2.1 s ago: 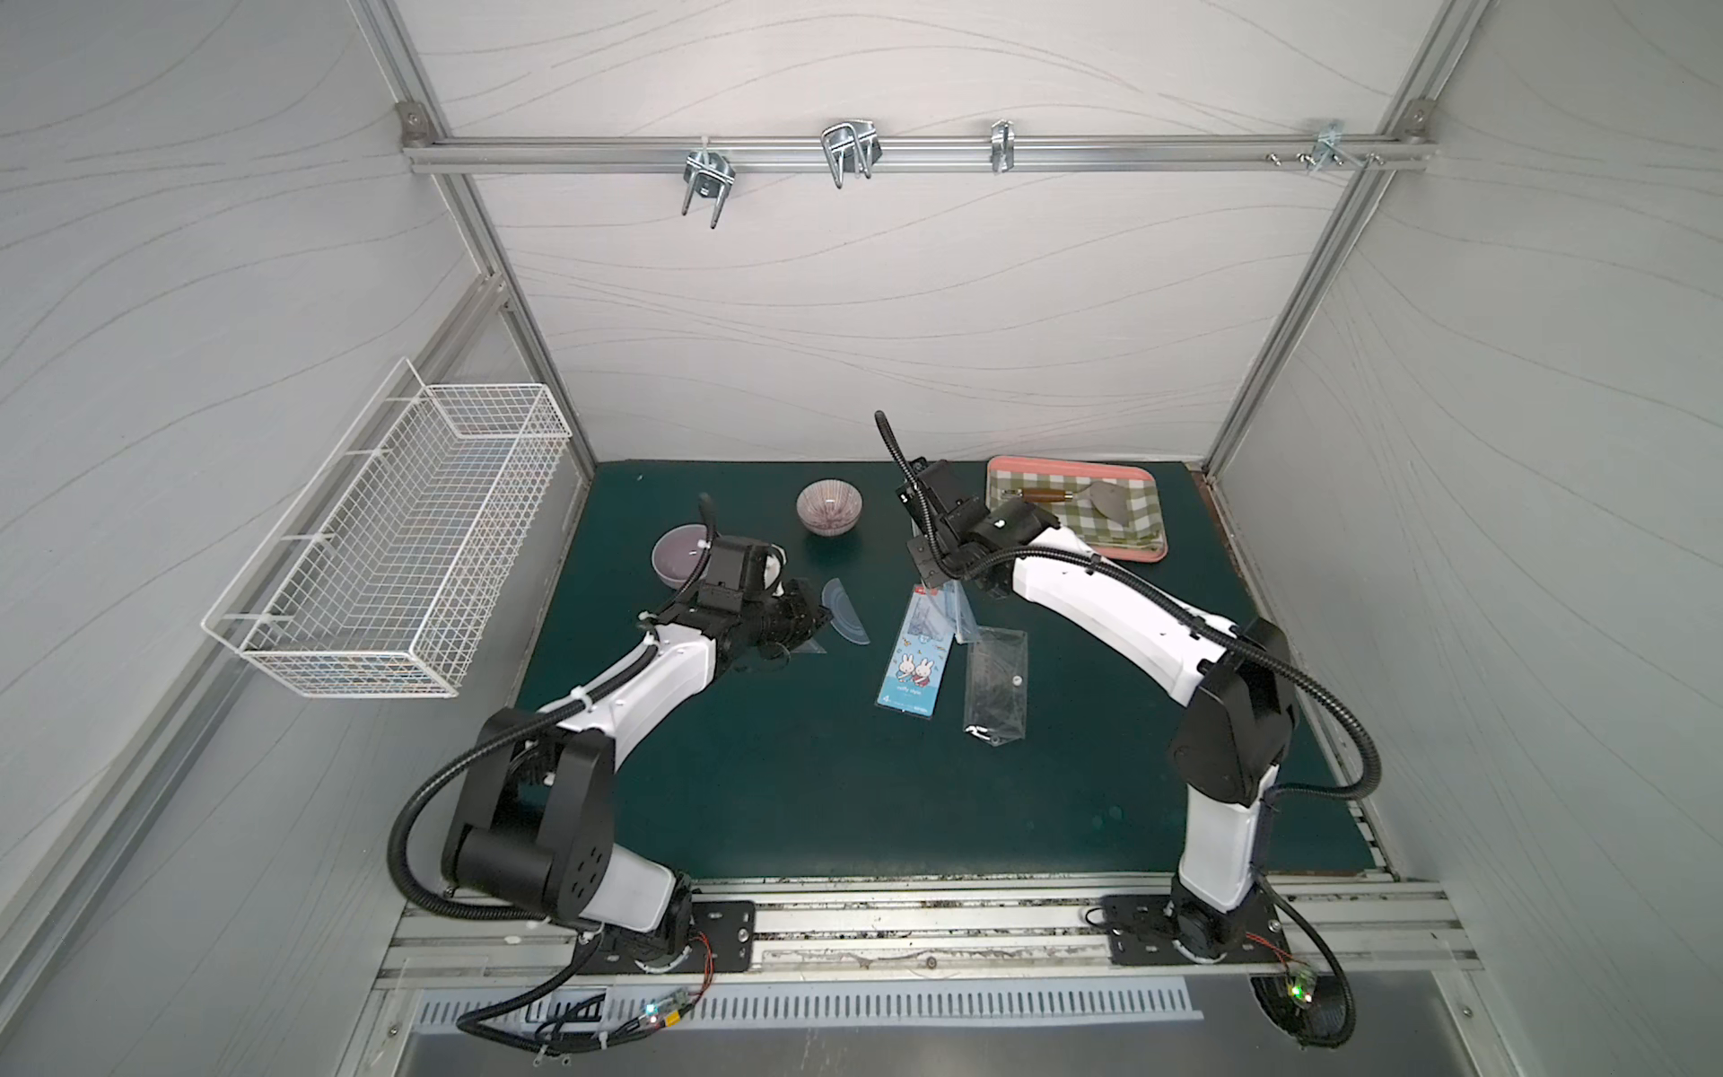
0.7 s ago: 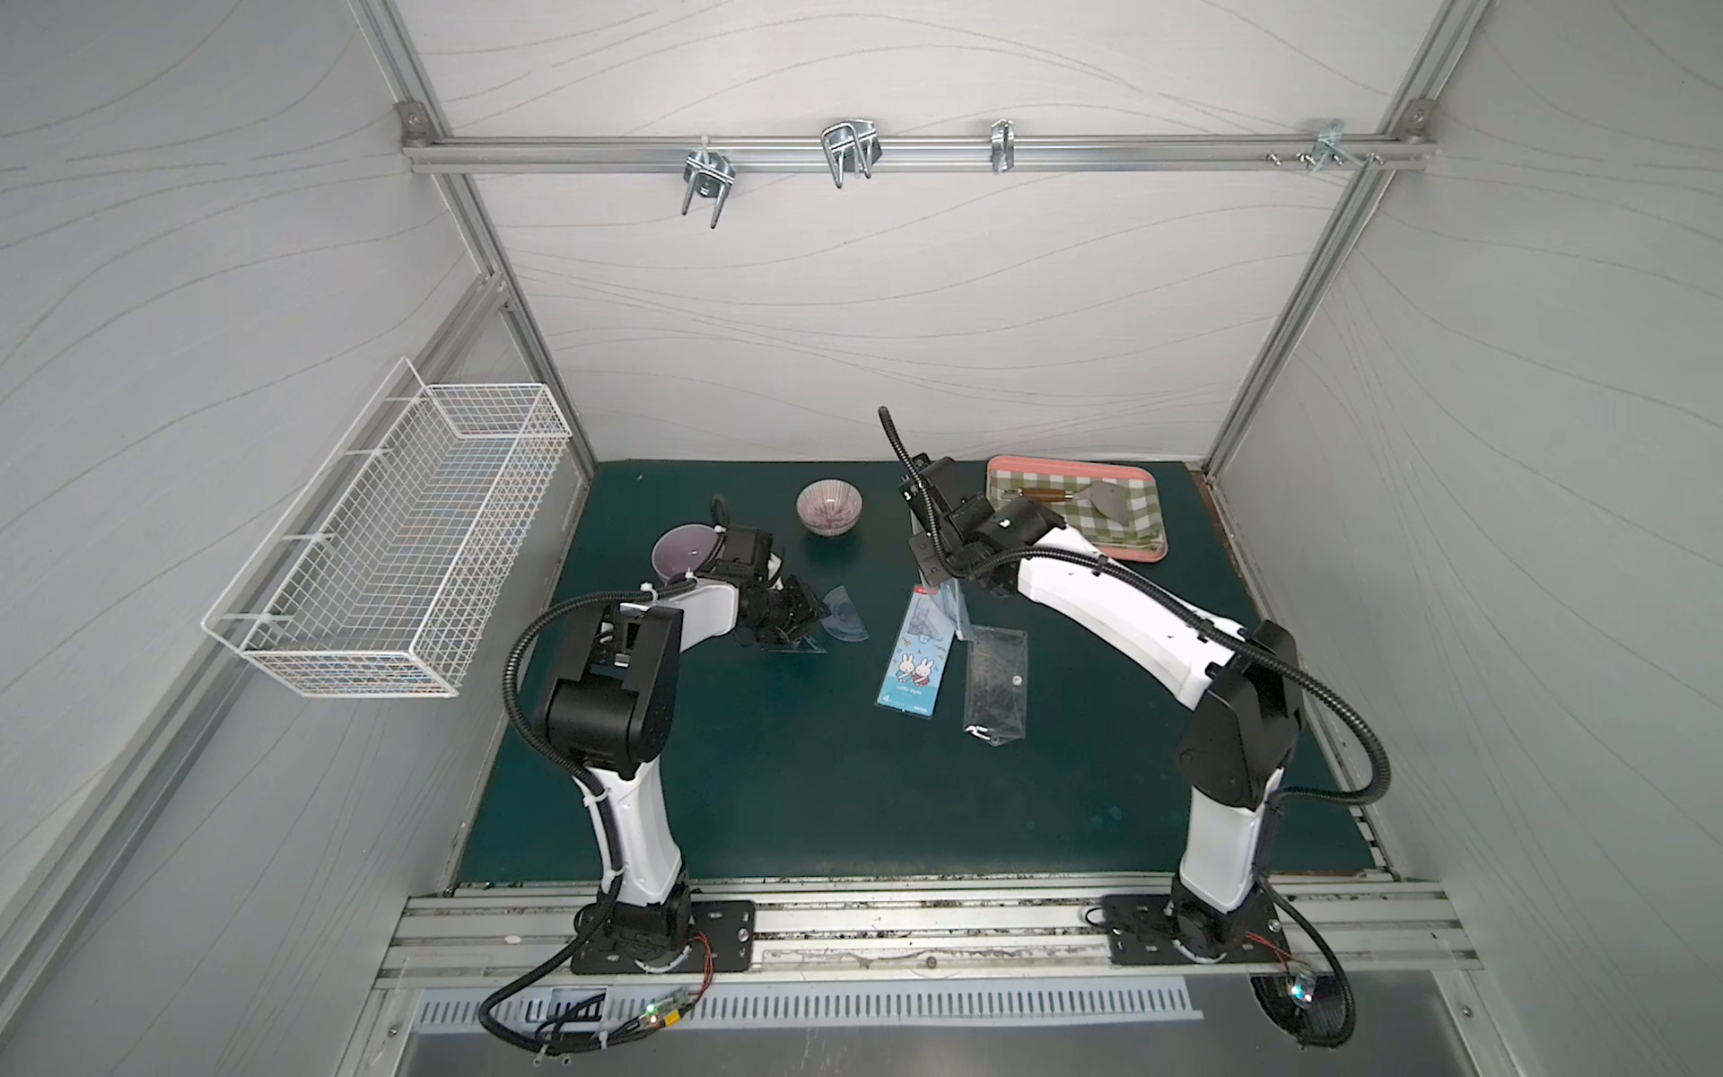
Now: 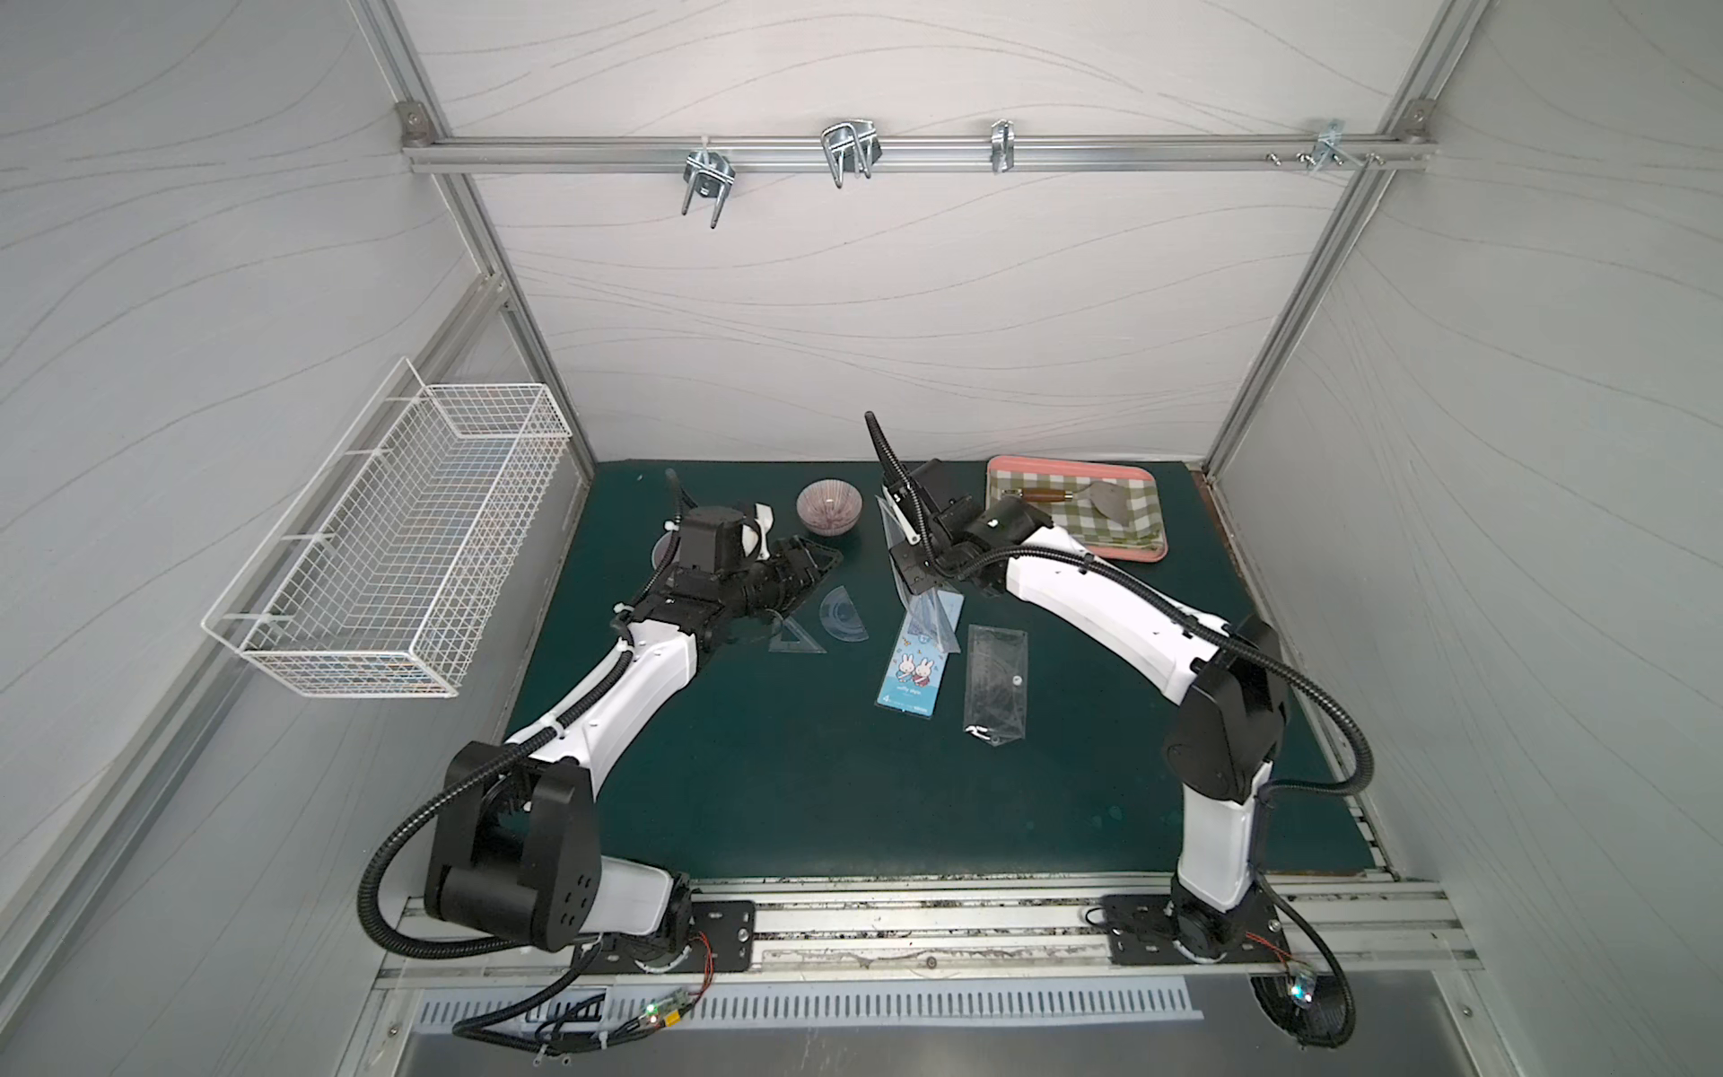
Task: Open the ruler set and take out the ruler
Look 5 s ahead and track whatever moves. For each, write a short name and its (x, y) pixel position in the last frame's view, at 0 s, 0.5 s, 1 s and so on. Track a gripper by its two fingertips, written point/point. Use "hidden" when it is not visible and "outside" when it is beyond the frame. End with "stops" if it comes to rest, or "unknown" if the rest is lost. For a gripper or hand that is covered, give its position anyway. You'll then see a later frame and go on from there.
clear plastic sleeve: (918, 574) (903, 575) (902, 576) (898, 575) (889, 574) (883, 575) (883, 577) (888, 587) (897, 583) (906, 579) (939, 570)
clear straight ruler: (918, 576) (903, 577) (902, 579) (898, 578) (889, 576) (883, 577) (883, 580) (888, 588) (897, 585) (906, 582) (939, 573)
long clear set square: (923, 595) (909, 594) (907, 595) (903, 595) (894, 595) (888, 595) (888, 595) (890, 598) (893, 597) (894, 593) (860, 603)
robot's left gripper: (822, 576)/(841, 558) (881, 580)/(886, 574) (906, 596)/(908, 595) (904, 611)/(905, 610) (889, 617)/(894, 613) (888, 620)/(896, 615) (894, 614)/(894, 614) (893, 615)/(893, 615) (892, 613)/(892, 613) (895, 606)/(895, 606) (858, 601)/(858, 601)

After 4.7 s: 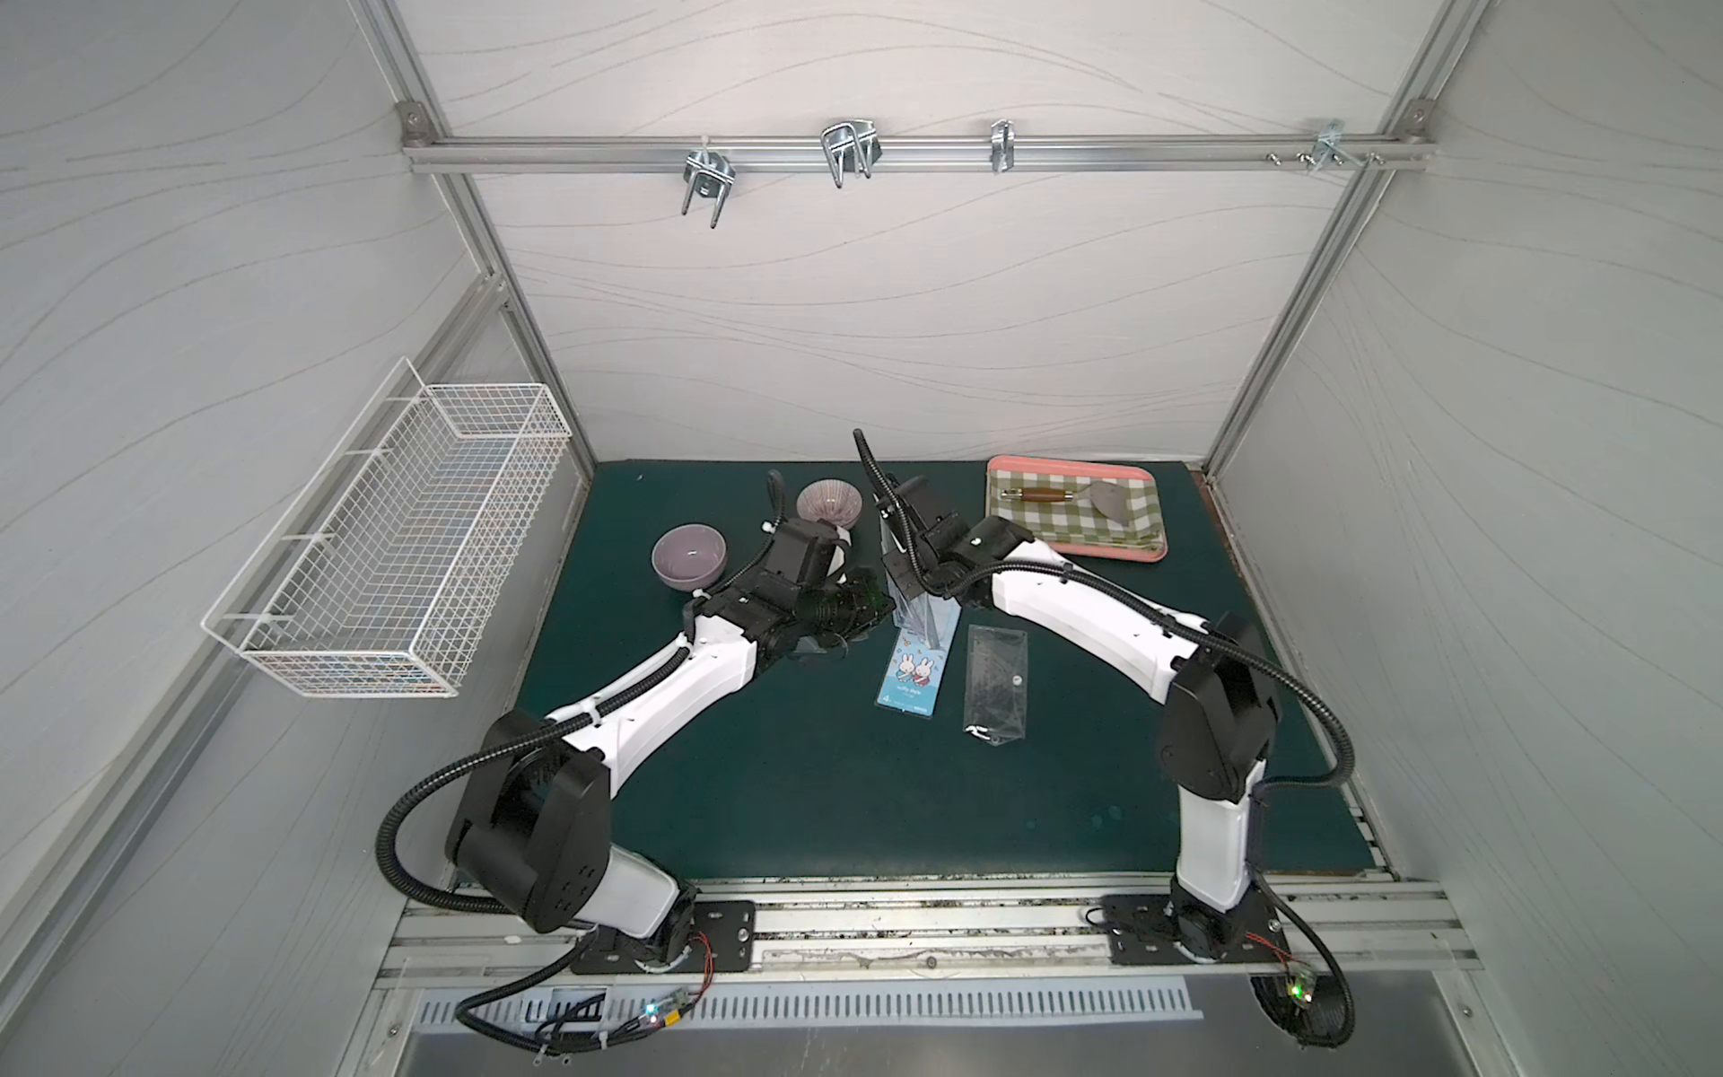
clear plastic sleeve: (910, 579) (953, 565) (958, 564) (961, 563) (956, 561) (934, 559) (880, 568) stops
clear straight ruler: (910, 582) (953, 568) (958, 566) (961, 565) (956, 564) (934, 562) (880, 571) stops
long clear set square: (894, 592) (843, 609) (796, 647) (767, 670) stops
robot's left gripper: (894, 604)/(894, 604) (835, 616)/(835, 616) (773, 673)/(773, 673) (755, 676)/(755, 676) (737, 696)/(754, 674) (744, 648)/(763, 625) (798, 625)/(811, 610) (853, 614)/(857, 610) (882, 599)/(883, 597) stops
robot's right gripper: (920, 547)/(920, 547) (958, 542)/(958, 542) (966, 531)/(966, 531) (966, 531)/(966, 531) (965, 531)/(966, 531) (942, 529)/(942, 529) (886, 553)/(886, 553) stops

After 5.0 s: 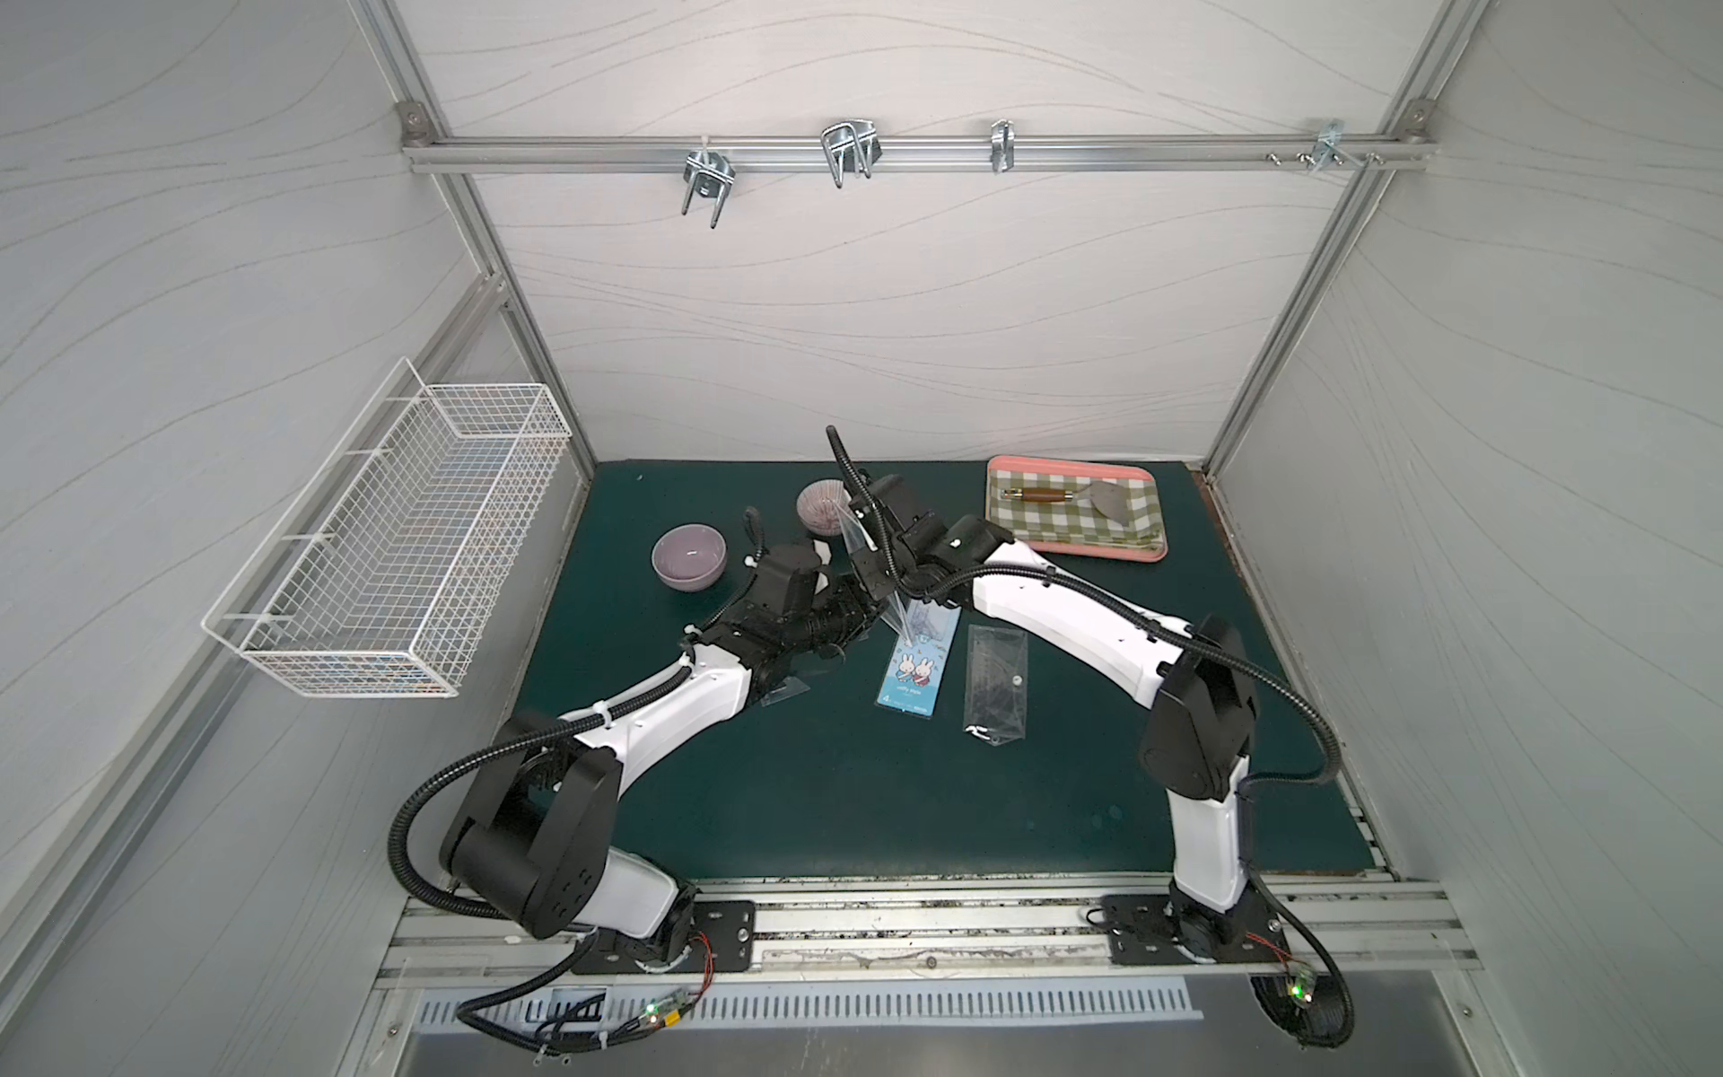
clear plastic sleeve: (875, 571) (873, 580) (866, 594) (863, 602) (862, 605) (861, 604) (866, 592) (869, 582) (889, 578) (913, 576) (917, 578)
clear straight ruler: (872, 574) (868, 583) (861, 595) (858, 602) (856, 605) (856, 604) (860, 595) (863, 587) (878, 583) stops
robot's right gripper: (880, 549)/(881, 548) (881, 562)/(881, 562) (869, 573)/(869, 573) (868, 574)/(868, 574) (867, 575)/(867, 575) (869, 573)/(869, 573) (863, 577)/(881, 567) (903, 551)/(922, 542) (931, 521)/(946, 512) (922, 506)/(927, 501) (923, 504)/(923, 504)

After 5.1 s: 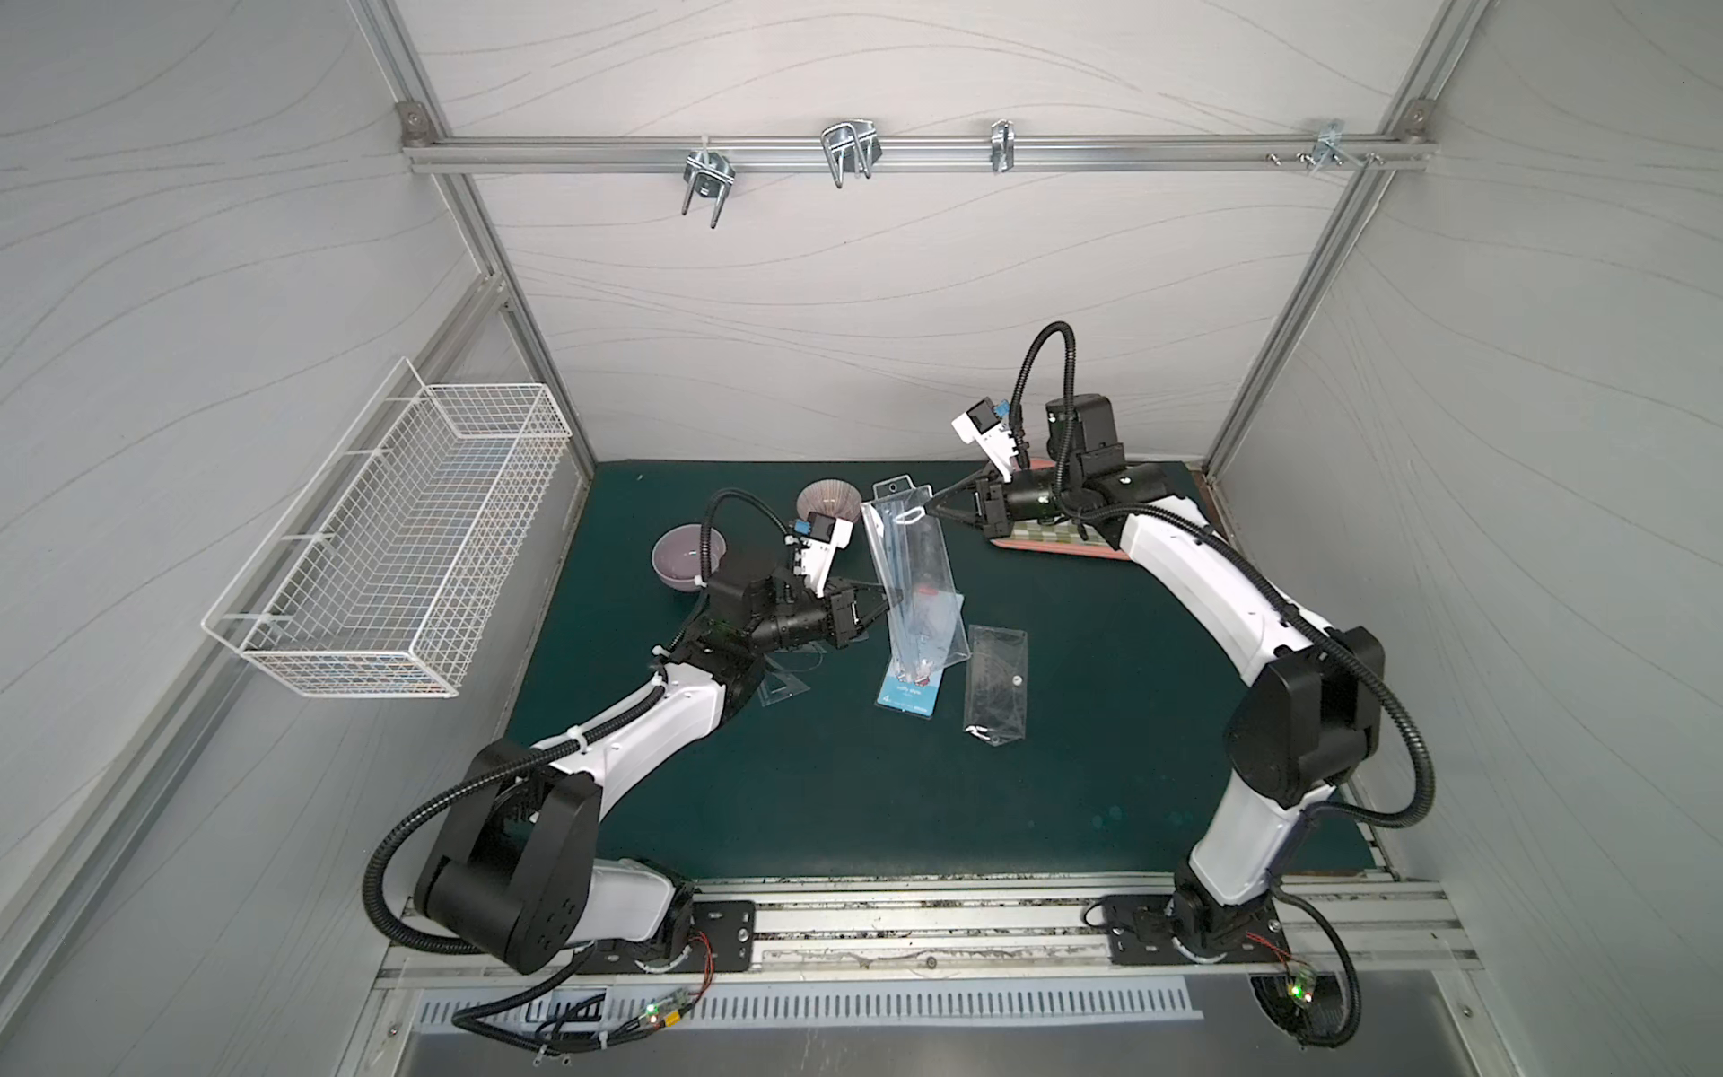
clear plastic sleeve: (918, 579) (950, 544) (1011, 544) (1111, 597) (1133, 638) (1110, 653) (1117, 663) stops
clear straight ruler: (891, 584) (871, 606) (791, 645) (746, 682) (732, 702) stops
robot's left gripper: (897, 592)/(898, 593) (886, 616)/(886, 616) (786, 645)/(786, 645) (746, 682)/(746, 682) (727, 710)/(727, 710) (719, 710)/(728, 695) (702, 716)/(732, 672) (721, 693)/(757, 654) (808, 653)/(840, 640) (874, 652)/(892, 649) (891, 656)/(906, 654)
robot's right gripper: (929, 505)/(929, 505) (956, 484)/(956, 484) (1018, 482)/(1018, 482) (1116, 532)/(1116, 532) (1134, 572)/(1134, 572) (1064, 606)/(1064, 606) (1081, 602)/(1082, 602) (1095, 585)/(1126, 577) (1002, 588)/(1026, 588) (957, 592)/(976, 594) (944, 594)/(957, 595)

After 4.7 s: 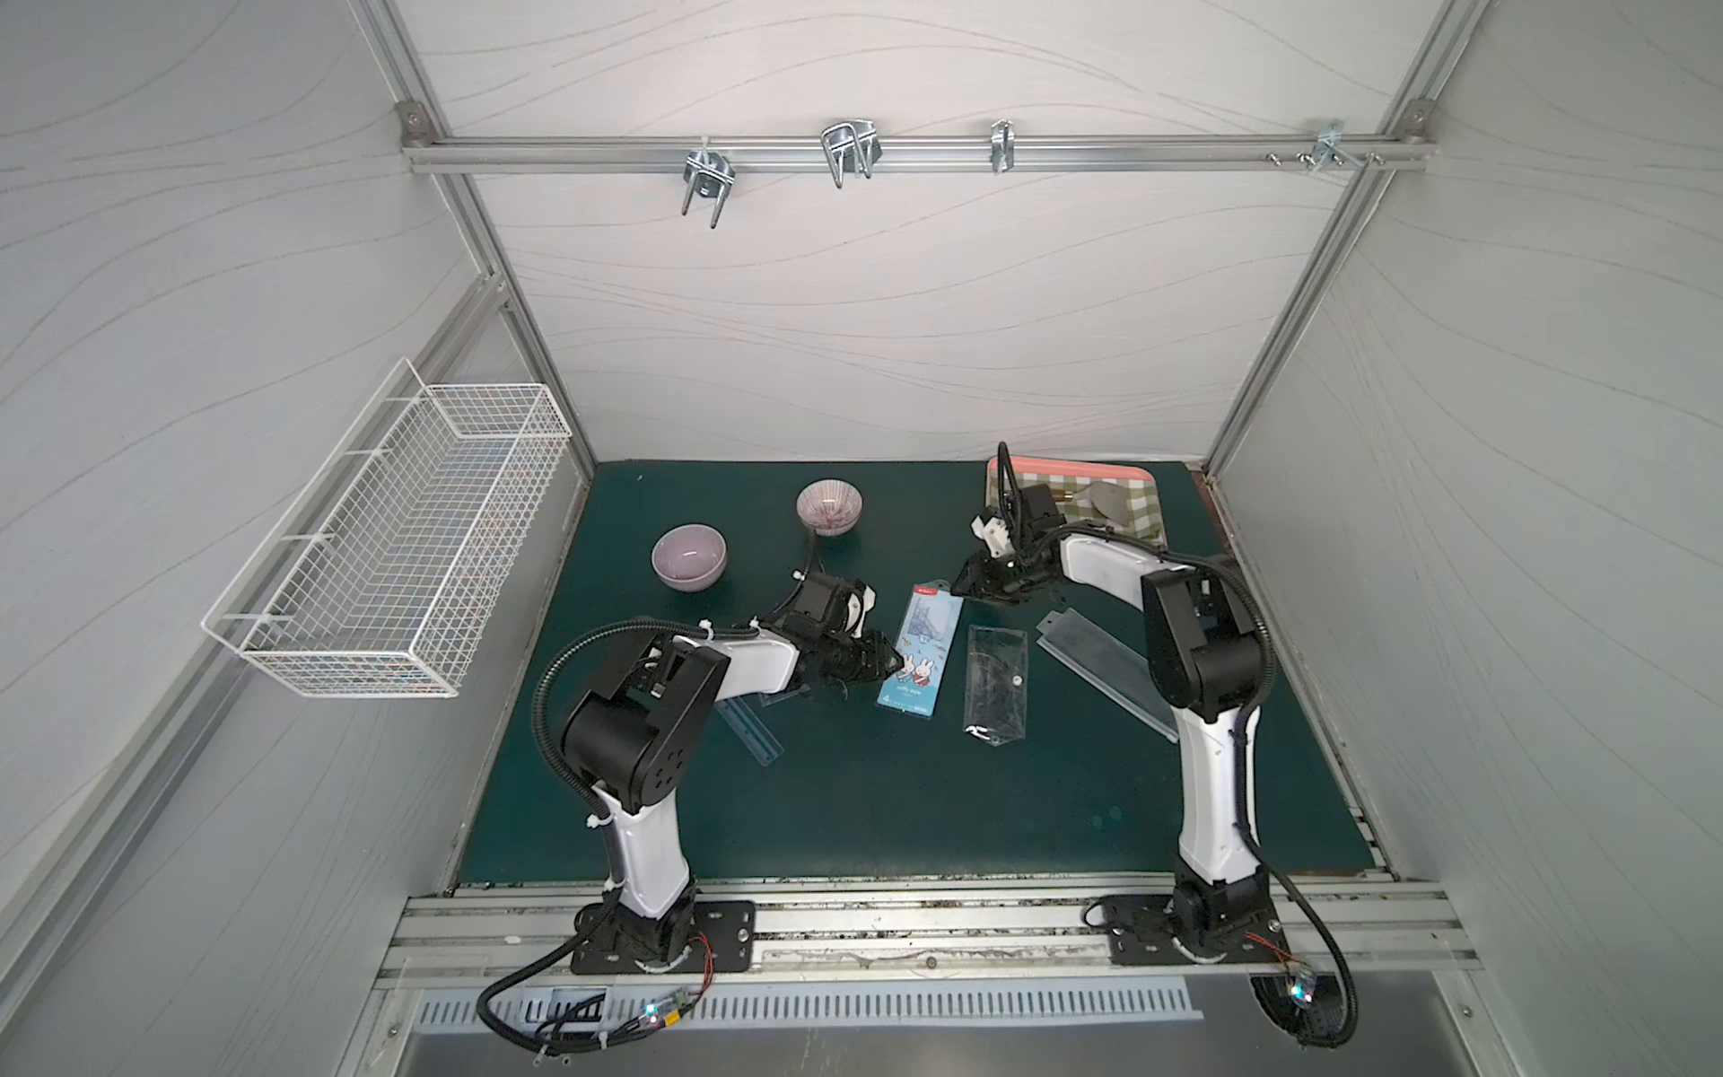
blue ruler set package: (921, 649) (921, 653) (921, 658) (922, 656) (921, 647) (912, 630) (910, 630) (912, 620) (914, 611) (915, 601) (915, 592)
robot's left gripper: (884, 664)/(900, 662) (892, 655)/(907, 653) (892, 655)/(907, 653) (867, 650)/(907, 648) (881, 630)/(933, 640) (882, 634)/(939, 652) (873, 619)/(930, 635) (889, 623)/(923, 634) (908, 627)/(912, 628) (917, 629)/(917, 629) (905, 617)/(905, 617)
robot's right gripper: (953, 592)/(971, 594) (943, 597)/(947, 598) (942, 596)/(942, 596) (947, 562)/(947, 562) (925, 571)/(925, 571) (907, 550)/(907, 550) (910, 556)/(910, 556) (925, 541)/(925, 541) (928, 539)/(928, 539) (926, 536)/(933, 536) (994, 493)/(1025, 493)

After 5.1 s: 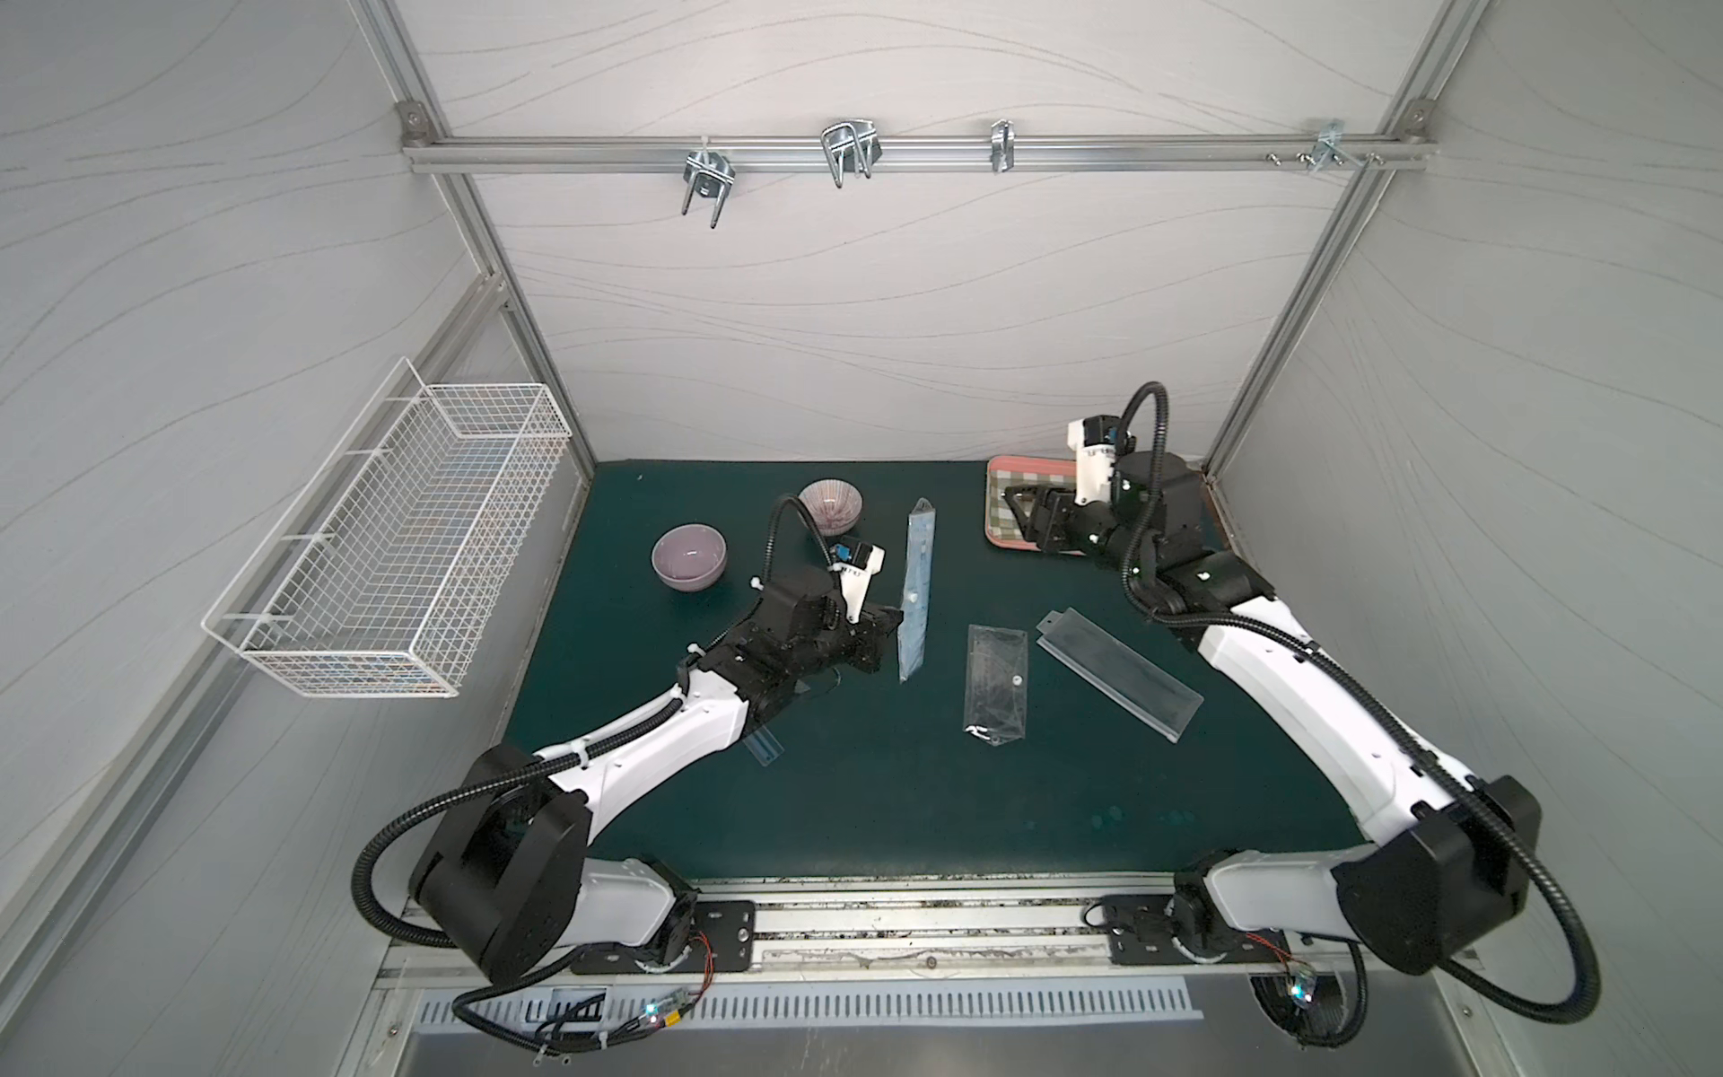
blue ruler set package: (915, 590) (943, 572) (956, 560) (950, 557) (948, 555) (942, 552) (935, 549) stops
robot's left gripper: (900, 614)/(900, 614) (918, 579)/(918, 579) (924, 588)/(924, 588) (920, 580)/(920, 580) (922, 579)/(922, 579) (922, 580)/(922, 580) (906, 574)/(920, 581) (876, 551)/(932, 577) (865, 570)/(917, 593) (867, 558)/(907, 578) (881, 543)/(907, 555)
robot's right gripper: (1012, 491)/(1045, 490) (977, 539)/(995, 532) (952, 548)/(962, 536) (981, 548)/(992, 538) (970, 548)/(974, 537) (949, 535)/(949, 533) (950, 534)/(950, 533) (941, 538)/(943, 537) (942, 528)/(944, 527) stops

